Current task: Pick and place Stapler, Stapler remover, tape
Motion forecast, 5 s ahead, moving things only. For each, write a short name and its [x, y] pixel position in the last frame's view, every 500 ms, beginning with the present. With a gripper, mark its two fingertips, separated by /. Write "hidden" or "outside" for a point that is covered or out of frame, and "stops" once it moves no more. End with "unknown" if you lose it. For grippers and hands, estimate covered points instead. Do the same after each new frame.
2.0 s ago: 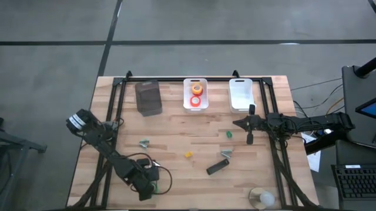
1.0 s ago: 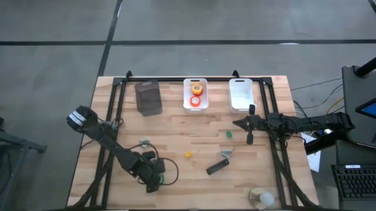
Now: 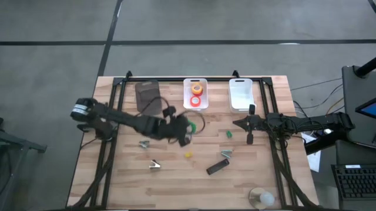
green tape roll: [190, 127] [194, 90] [193, 95] [194, 97] [196, 98] stops
robot's left gripper: [187, 120]/[188, 122] [189, 85]/[191, 87] [190, 91]/[191, 92] [193, 95]/[195, 97] [192, 96]/[194, 98] [189, 91]/[193, 96] [185, 109]/[187, 116] [188, 127]/[189, 135] [187, 129]/[188, 137] [171, 148]/[171, 155] [156, 156]/[157, 163]

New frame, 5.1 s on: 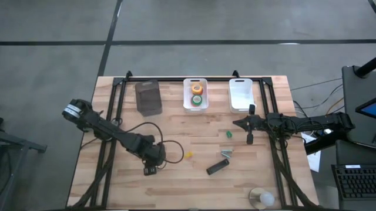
black and silver staple remover: hidden hidden [155, 165] [156, 164] hidden [152, 97] hidden hidden hidden hidden hidden
robot's left gripper: [155, 156]/[155, 163] [155, 157]/[156, 164] [155, 158]/[155, 162] [157, 159]/[157, 159] [158, 133]/[159, 134] [150, 99]/[150, 99] [147, 90]/[147, 90] [147, 93]/[147, 93] [146, 95]/[146, 96] [146, 92]/[149, 94] [149, 118]/[151, 123]

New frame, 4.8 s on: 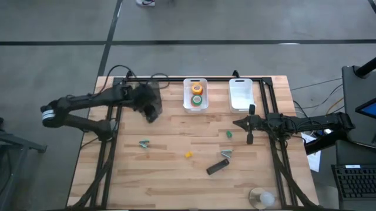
teal staple remover: [144, 144] [144, 144] [144, 144] [144, 144] [144, 144] [144, 143] [145, 143] [148, 140] [154, 129] [151, 103] hidden
robot's left gripper: [153, 106]/[156, 110] [145, 129]/[145, 135] [143, 136]/[144, 141] [146, 137]/[147, 141] [145, 138]/[146, 141] [146, 138]/[147, 140] [147, 139]/[147, 141] [150, 137]/[150, 137] [156, 127]/[156, 127] [151, 98]/[152, 98] [146, 95]/[146, 95]

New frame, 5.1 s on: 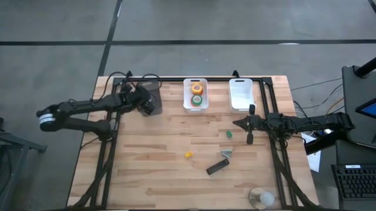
robot's left gripper: [145, 96]/[145, 96] [147, 98]/[147, 98] [148, 99]/[150, 100] [157, 97]/[159, 99] [169, 108]/[170, 108] [172, 118]/[172, 118] [166, 121]/[166, 121] [162, 128]/[162, 129] [167, 138]/[167, 139] [174, 139]/[174, 143] [181, 146]/[181, 149]

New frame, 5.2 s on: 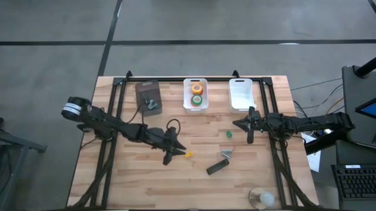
small yellow stapler: [188, 155] [188, 155] [188, 155] [188, 154] [189, 153] [190, 151] [196, 146] [203, 143] [208, 143] [209, 143] [211, 141]
robot's left gripper: [186, 149]/[186, 153] [187, 150]/[188, 154] [188, 152]/[189, 160] [188, 151]/[190, 159] [189, 154]/[189, 156] [192, 151]/[192, 153] [197, 146]/[198, 149] [205, 143]/[205, 146] [209, 143]/[210, 146] stops
robot's right gripper: [233, 123]/[233, 123] [232, 124]/[232, 124] [232, 125]/[232, 125] [232, 125]/[232, 125] [232, 125]/[232, 125] [232, 126]/[232, 126] [233, 129]/[233, 129] stops

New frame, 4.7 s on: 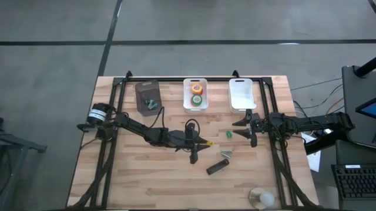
small yellow stapler: [210, 143] [212, 140] [215, 137] stops
robot's left gripper: [209, 143]/[210, 146] [211, 140]/[212, 143] [214, 135]/[215, 138] stops
robot's right gripper: [233, 131]/[232, 125] [233, 132]/[232, 126] [233, 133]/[232, 127] [227, 130]/[227, 124] [219, 137]/[218, 131] [215, 139]/[213, 133] [215, 139]/[214, 135] [216, 140]/[215, 137] [216, 140]/[215, 137] [216, 141]/[215, 137] [215, 139]/[214, 134]

